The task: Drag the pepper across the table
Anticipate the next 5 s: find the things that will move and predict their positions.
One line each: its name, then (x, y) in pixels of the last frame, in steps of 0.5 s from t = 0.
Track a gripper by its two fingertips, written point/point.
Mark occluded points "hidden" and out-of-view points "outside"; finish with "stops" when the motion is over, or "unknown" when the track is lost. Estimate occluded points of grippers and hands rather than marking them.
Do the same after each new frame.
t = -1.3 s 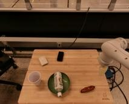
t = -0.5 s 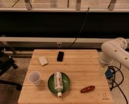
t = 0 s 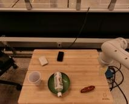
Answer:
robot's right gripper: (101, 75)/(97, 61) (100, 78)/(95, 63) (99, 81)/(93, 66) (97, 86)/(89, 71) (96, 89)/(87, 75) (95, 91)/(86, 77) (95, 93)/(86, 79) (94, 94)/(86, 80) (94, 96)/(85, 81) (93, 97)/(85, 83) (92, 95)/(86, 86)

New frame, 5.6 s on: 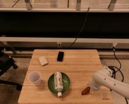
red pepper: (88, 90) (88, 89) (87, 87) (86, 86) (85, 84) (84, 82) (83, 80) (83, 78) (83, 76) (84, 74) (85, 72)
robot's right gripper: (89, 91)/(89, 90) (89, 90)/(89, 88) (89, 88)/(88, 86) (88, 86)/(87, 85) (87, 85)/(86, 84) (86, 83)/(85, 82) (85, 81)/(84, 80) (85, 79)/(84, 78) (85, 77)/(84, 76) (85, 75)/(84, 74) (86, 73)/(86, 72)

